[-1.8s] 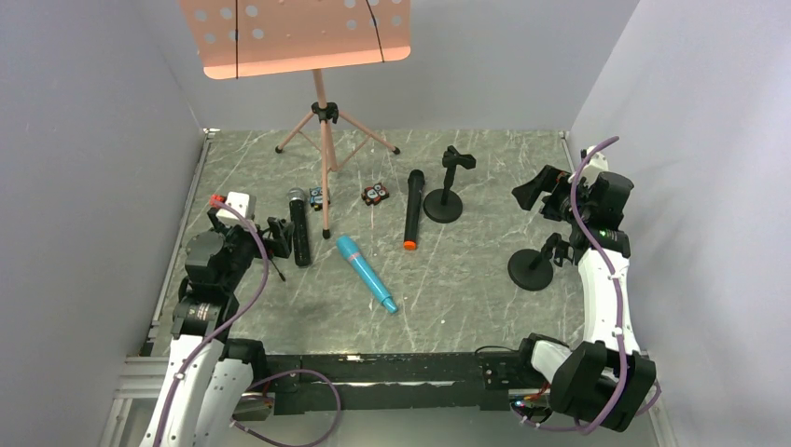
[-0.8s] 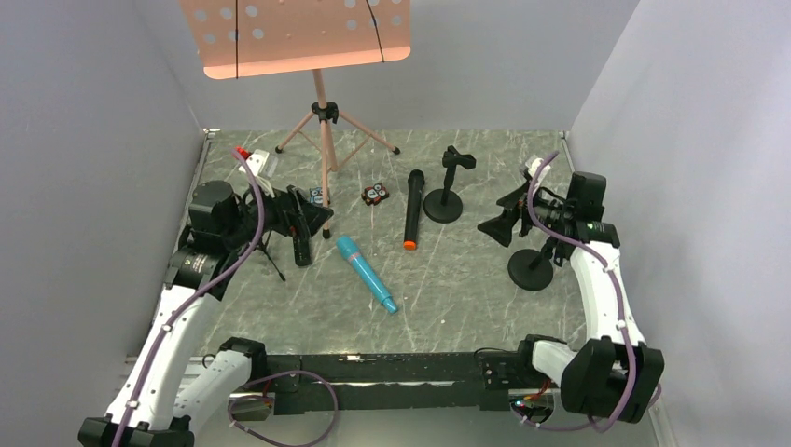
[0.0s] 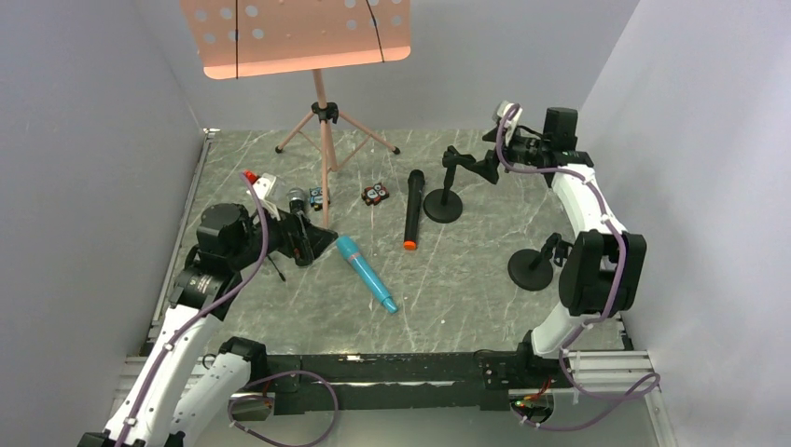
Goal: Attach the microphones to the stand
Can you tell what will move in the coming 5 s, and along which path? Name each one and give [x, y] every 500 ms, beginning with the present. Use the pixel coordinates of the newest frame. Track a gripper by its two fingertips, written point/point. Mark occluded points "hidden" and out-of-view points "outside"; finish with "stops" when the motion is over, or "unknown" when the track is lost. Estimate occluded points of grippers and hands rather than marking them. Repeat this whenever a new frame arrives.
blue microphone: [366, 273] [366, 273] [366, 273] [366, 273] [366, 273] [366, 273] [366, 273] [366, 273] [366, 273] [364, 273] [378, 254]
black round-base microphone stand: [446, 190] [447, 189] [447, 198] [438, 241] [428, 278] stops
robot's left gripper: [309, 220]/[336, 233] [309, 224]/[335, 236] [311, 225]/[337, 239] [327, 228]/[350, 249] [332, 230]/[356, 250] [333, 234]/[360, 243] [333, 251]/[367, 242] [336, 267]/[369, 254] [343, 269]/[371, 259] [353, 260]/[361, 258] [351, 221]/[364, 218]
robot's right gripper: [467, 167]/[481, 139] [461, 164]/[466, 149] [463, 167]/[464, 161] [450, 223]/[450, 216] [444, 250]/[443, 243] [446, 270]/[445, 233] [469, 253]/[479, 219] [470, 250]/[481, 217] stops

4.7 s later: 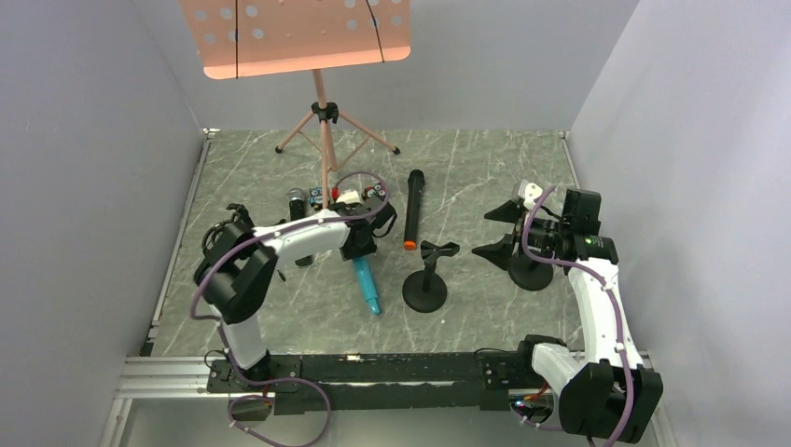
blue microphone: [363, 273] [396, 238] [433, 205] [469, 173] [472, 176] [475, 180] [485, 193] [480, 226] [476, 233] [473, 230] [470, 227]
robot's left gripper: [351, 254]/[362, 250] [352, 209]/[365, 210] [418, 156]/[428, 165] [476, 152]/[484, 163] [482, 146]/[490, 157] [480, 149]/[496, 178] [419, 183]/[434, 225] [413, 241]/[416, 282] [429, 232]/[434, 271] [431, 236]/[437, 270] [435, 245]/[438, 261]
robot's right gripper: [473, 249]/[484, 216] [477, 242]/[489, 207] [465, 231]/[468, 195] [454, 220]/[454, 191] [452, 215]/[451, 204] [455, 222]/[454, 211] [473, 229]/[475, 216] [473, 257]/[474, 244] [470, 266]/[470, 253] [470, 268]/[469, 255] [467, 262]/[467, 249]

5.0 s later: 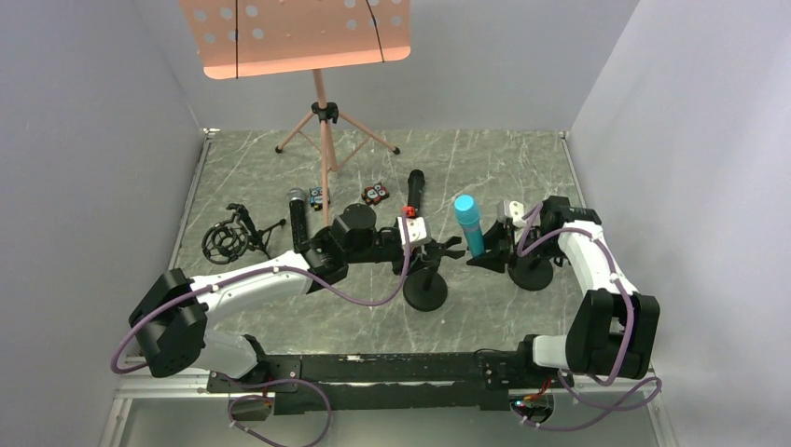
blue microphone: [470, 227] [461, 232] [451, 236] [445, 236] [439, 235] [446, 237] [449, 235] [450, 235] [451, 231] [463, 200] [493, 134]
black round-base microphone stand: [429, 278] [428, 278] [426, 279] [426, 279] [426, 279] [425, 279] [425, 279] [425, 279] [427, 276] [440, 248] [469, 176]
robot's left gripper: [435, 245]/[439, 261] [434, 248]/[437, 263] [429, 248]/[433, 264] [428, 248]/[432, 263] [426, 246]/[433, 266] [424, 248]/[433, 280] [411, 239]/[423, 276] [382, 246]/[398, 284] [372, 249]/[389, 286] [369, 248]/[386, 285] [365, 249]/[383, 286]
robot's right gripper: [467, 261]/[467, 248] [457, 267]/[455, 255] [441, 270]/[439, 257] [441, 269]/[440, 256] [437, 269]/[436, 256] [440, 277]/[439, 244] [455, 267]/[456, 231] [447, 261]/[443, 224] [441, 254]/[438, 238] [454, 218]/[455, 202] [481, 150]/[489, 139]

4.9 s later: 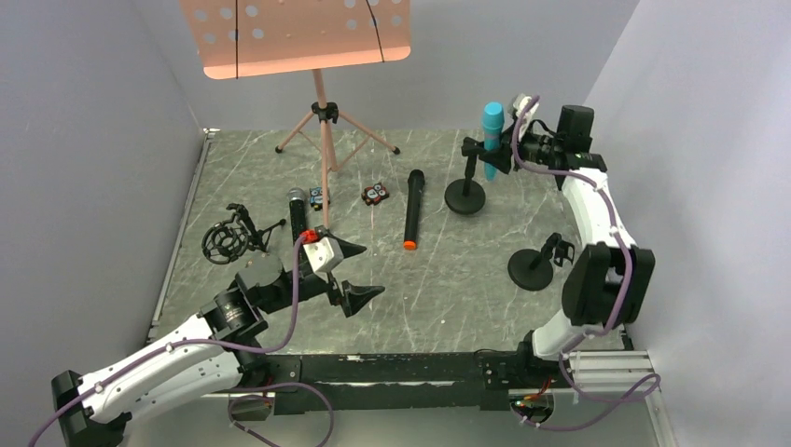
blue microphone: [492, 138] [499, 130] [506, 126] stops
black round-base microphone stand: [467, 182] [474, 170] [478, 164] stops
robot's left gripper: [366, 249]/[384, 285] [358, 251]/[377, 287] [356, 253]/[376, 289] [351, 244]/[375, 275] [338, 229]/[367, 250] [355, 234]/[385, 251] [301, 234]/[335, 236] [295, 235]/[327, 234] [290, 244]/[319, 242] stops
robot's right gripper: [480, 155]/[487, 143] [489, 133]/[500, 124] [485, 135]/[507, 119] [507, 146]/[536, 126] [485, 210]/[506, 187] [482, 222]/[502, 199] stops

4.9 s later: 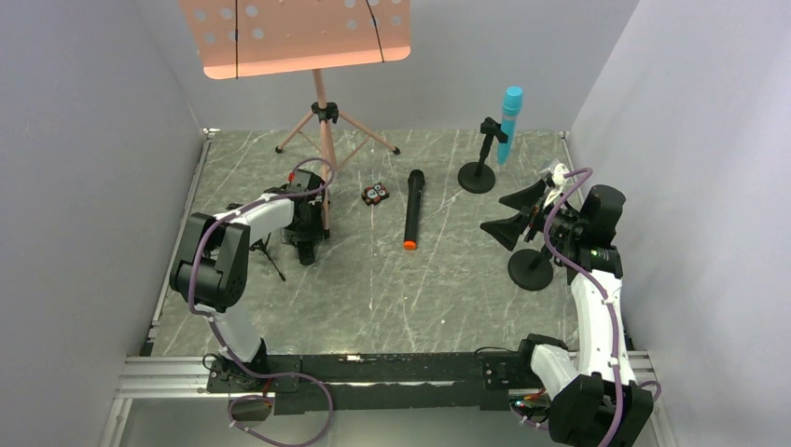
black microphone with silver head: [303, 226] [299, 222] [298, 217] [338, 221] [435, 219] [469, 216] [478, 222] [481, 225] stops
robot's left gripper: [294, 243]/[314, 242] [296, 244]/[310, 243] [290, 230]/[304, 229] [335, 239]/[346, 245] [426, 236]/[435, 246] [458, 234]/[466, 245] [467, 242]/[475, 252] [458, 234]/[477, 257] [373, 231]/[401, 257] [245, 206]/[288, 208] [222, 217]/[258, 214]
robot's right gripper: [482, 223]/[500, 199] [482, 223]/[500, 199] [483, 223]/[501, 199] [481, 228]/[495, 203] [474, 230]/[483, 207] [472, 220]/[481, 204] [473, 213]/[477, 206] [471, 213]/[474, 208] stops

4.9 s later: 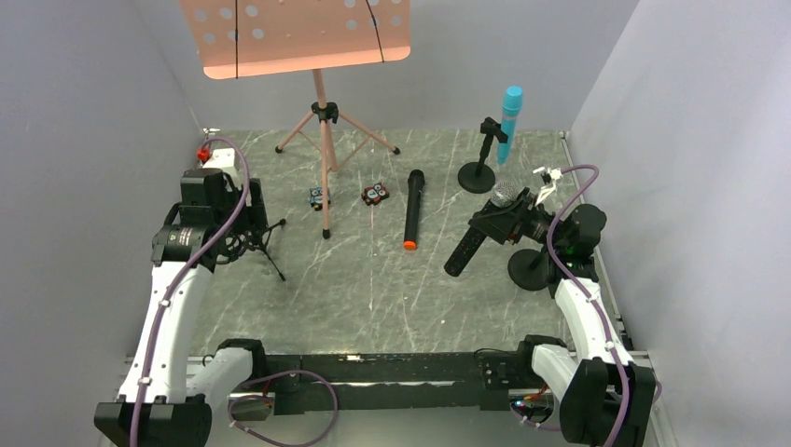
black tripod stand with shock mount: [240, 238] [240, 238] [242, 238] [245, 239] [246, 241] [246, 241] [248, 243] [250, 247] [261, 250] [301, 251] [345, 249]
robot's left gripper: [224, 216]/[261, 213] [225, 216]/[249, 215] [230, 214]/[245, 214] [239, 214]/[250, 213] [242, 215]/[251, 215] [240, 216]/[255, 215] [243, 216]/[251, 215] [243, 218]/[251, 217] [258, 224]/[266, 224] [296, 234]/[303, 235] [359, 218]/[365, 221]

